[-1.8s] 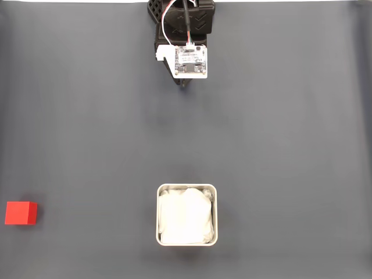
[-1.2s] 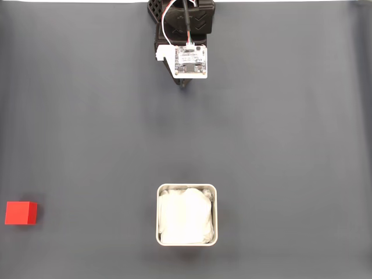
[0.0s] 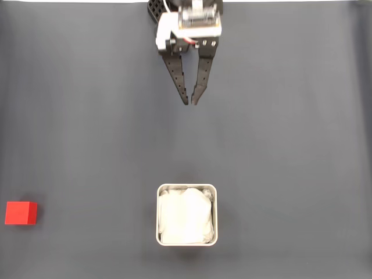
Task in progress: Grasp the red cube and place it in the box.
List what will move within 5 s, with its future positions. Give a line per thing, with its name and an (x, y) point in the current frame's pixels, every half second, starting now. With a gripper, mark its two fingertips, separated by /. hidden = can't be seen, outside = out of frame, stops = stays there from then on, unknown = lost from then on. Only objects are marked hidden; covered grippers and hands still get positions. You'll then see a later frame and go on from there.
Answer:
black robot gripper: (187, 105)/(194, 105) (188, 102)/(196, 103) (148, 114)/(155, 117) (108, 130)/(116, 135) (73, 144)/(92, 159) (38, 159)/(69, 183) (19, 170)/(55, 200) (10, 180)/(49, 211) (1, 189)/(42, 223) (1, 194)/(38, 229) (3, 199)/(40, 232)

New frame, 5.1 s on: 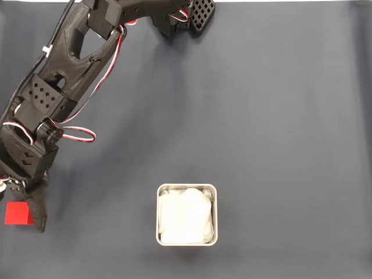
red cube: (21, 213) (24, 217) (26, 221) (29, 225) (31, 227) (33, 228) (32, 230) (33, 227) (42, 232) (69, 233) (114, 226)
black robot gripper: (3, 200)/(41, 232) (8, 205)/(48, 237) (13, 210)/(54, 241) (19, 214)/(61, 246) (21, 219)/(65, 249) (22, 222)/(69, 251) (22, 224)/(44, 242) (22, 222)/(45, 239) (29, 229)/(56, 246) (55, 232)/(85, 247) (99, 228)/(132, 239)

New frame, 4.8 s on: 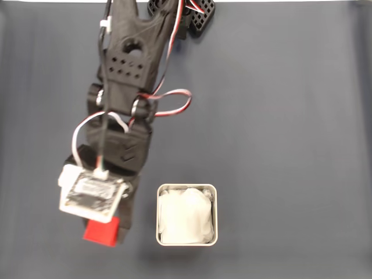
red cube: (102, 230) (132, 220) (162, 211) (188, 204) (190, 206) (189, 208) (189, 209) (188, 209) (187, 213) (186, 218) (185, 221)
black robot gripper: (87, 231)/(120, 244) (117, 224)/(150, 233) (147, 217)/(180, 222) (172, 211)/(205, 214) (174, 213)/(207, 216) (174, 215)/(206, 218) (174, 215)/(205, 219) (173, 215)/(205, 220) (173, 215)/(215, 216) (172, 215)/(233, 211) (170, 214)/(237, 208)

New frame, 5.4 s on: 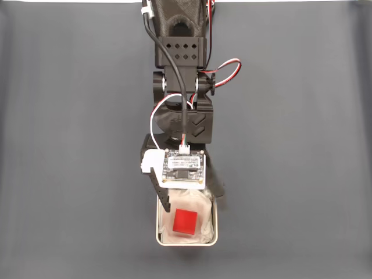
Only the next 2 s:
red cube: (185, 221) (177, 221) (170, 221) stops
white-lined square box: (187, 214) (176, 214) (167, 214) stops
black robot gripper: (169, 212)/(223, 209) (174, 162)/(202, 161) (178, 118)/(185, 119) (178, 103)/(185, 105) (178, 88)/(184, 90)

